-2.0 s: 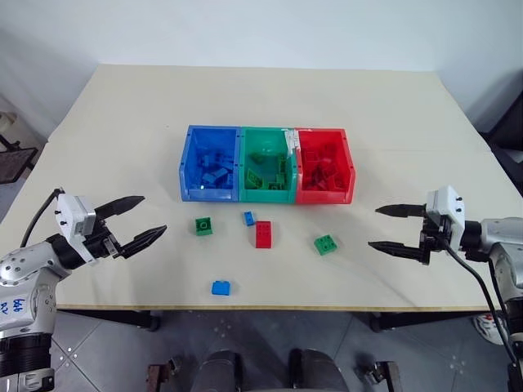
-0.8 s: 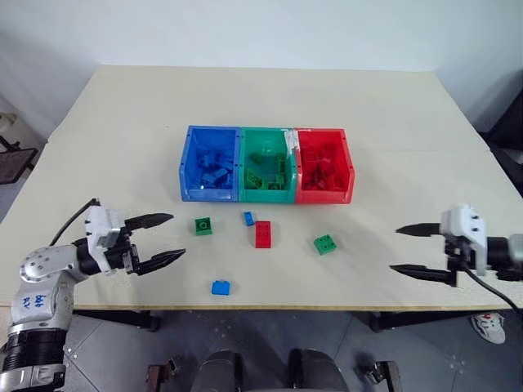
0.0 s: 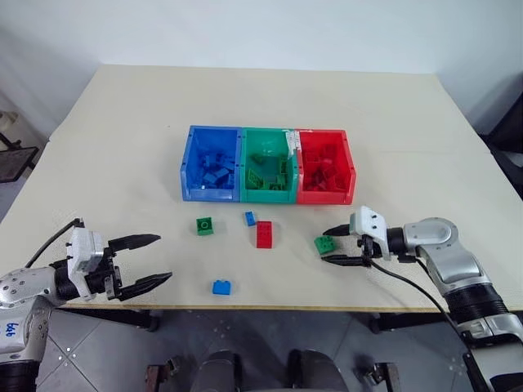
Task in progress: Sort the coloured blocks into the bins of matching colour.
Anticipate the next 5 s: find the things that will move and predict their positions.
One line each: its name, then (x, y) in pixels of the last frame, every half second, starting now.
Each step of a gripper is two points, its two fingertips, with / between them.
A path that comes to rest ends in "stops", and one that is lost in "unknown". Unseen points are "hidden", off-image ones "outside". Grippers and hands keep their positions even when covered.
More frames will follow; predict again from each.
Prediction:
green block with studs up: (324, 244) (320, 226) (271, 149) (263, 158) stops
red block: (264, 234) (262, 234) (260, 234) (259, 234) (260, 234) (258, 233) (256, 227) (255, 220) (254, 221) (254, 226) (256, 230)
left gripper: (161, 237)/(173, 274) (162, 225)/(176, 261) (169, 225)/(180, 264) (171, 222)/(179, 262) (169, 223)/(177, 261) (167, 222)/(174, 261) (166, 230)/(174, 269) (163, 231)/(173, 270) (163, 227)/(175, 267) (164, 224)/(176, 263) (165, 223)/(178, 261)
right gripper: (322, 234)/(320, 258) (325, 220)/(319, 236) (278, 149)/(269, 163) (282, 153)/(265, 181) (336, 222)/(334, 257) (343, 229)/(343, 266) (285, 225)/(284, 262) (261, 217)/(259, 252) (256, 211)/(252, 245) (252, 211)/(249, 245) (252, 213)/(250, 245)

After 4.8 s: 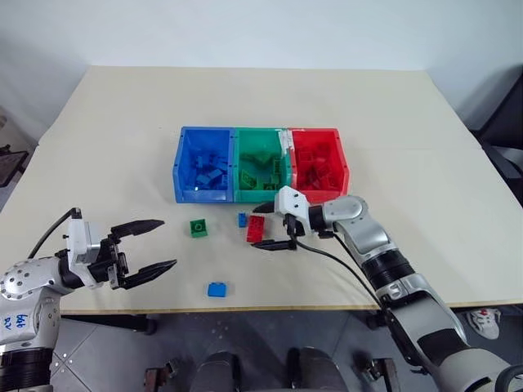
green block with studs up: (262, 158) (263, 158) (262, 157) (260, 157) (264, 157) (263, 157) (266, 157) (268, 157) (270, 158) stops
red block: (255, 229) (257, 231) (284, 201) (311, 171) (324, 163) (323, 166) (325, 167) (327, 167) (329, 167) stops
large blue block: (217, 289) (217, 289) (216, 289) (215, 290) (217, 289) (217, 289) (218, 288) (218, 285) (217, 283) (216, 261) (218, 216)
green block with hollow side up: (199, 228) (199, 228) (198, 228) (197, 229) (200, 228) (199, 228) (201, 227) (203, 227) (206, 226) stops
left gripper: (165, 222)/(177, 261) (165, 224)/(178, 262) (174, 224)/(185, 263) (183, 225)/(191, 264) (187, 226)/(195, 266) (179, 238)/(190, 277) (184, 251)/(199, 288) (199, 255)/(214, 286) (215, 260)/(229, 285) (223, 247)/(233, 262) (223, 202)/(236, 215)
right gripper: (252, 211)/(250, 244) (252, 216)/(249, 247) (283, 183)/(273, 213) (315, 150)/(298, 179) (327, 149)/(312, 181) (340, 190)/(338, 228) (344, 204)/(348, 245) (343, 206)/(349, 249) (343, 209)/(350, 252) (347, 201)/(352, 244) (355, 184)/(352, 223)

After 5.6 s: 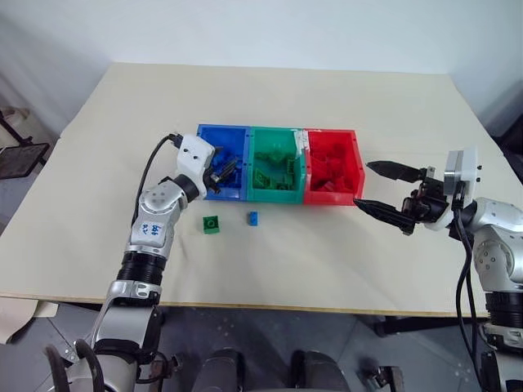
small blue block: (253, 218) (253, 219) (249, 219) (249, 219) (251, 219) (252, 218) (254, 218) (255, 218) (255, 218) (256, 223) (237, 194)
left gripper: (223, 148)/(239, 159) (194, 200)/(214, 227) (154, 239)/(171, 271) (187, 214)/(207, 246) (216, 205)/(237, 235) (238, 204)/(261, 232) (261, 203)/(285, 229) (249, 206)/(279, 223) (248, 212)/(274, 225) (257, 219)/(268, 225) (234, 185)/(248, 191)
right gripper: (365, 164)/(352, 199) (364, 190)/(359, 229) (368, 207)/(370, 246) (363, 208)/(367, 248) (363, 209)/(366, 248) (365, 211)/(366, 250) (366, 212)/(365, 251) (367, 215)/(366, 253) (367, 211)/(366, 249) stops

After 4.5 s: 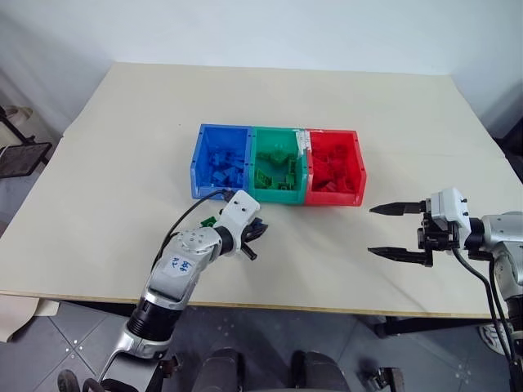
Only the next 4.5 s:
small blue block: (256, 223) (237, 194) (219, 165) (214, 174) (213, 175) (214, 175) (215, 175) hidden hidden (217, 173)
green block with hollow side up: (211, 226) (211, 226) (211, 226) (206, 227) (205, 228) (205, 227) (217, 215) (267, 178) (280, 165) (266, 171)
left gripper: (257, 219)/(268, 225) (234, 185)/(248, 191) (212, 152)/(229, 158) (188, 179)/(213, 202) (183, 202)/(203, 229) (193, 213)/(210, 238) (216, 207)/(228, 223) (260, 169)/(278, 186) (260, 151)/(284, 173) (226, 149)/(244, 183)
right gripper: (369, 211)/(367, 248) (369, 211)/(367, 248) (370, 211)/(367, 248) (368, 206)/(365, 244) (363, 201)/(360, 239) (360, 199)/(358, 237) (362, 204)/(359, 241) (367, 206)/(362, 244) (369, 208)/(363, 246) (369, 202)/(364, 239)

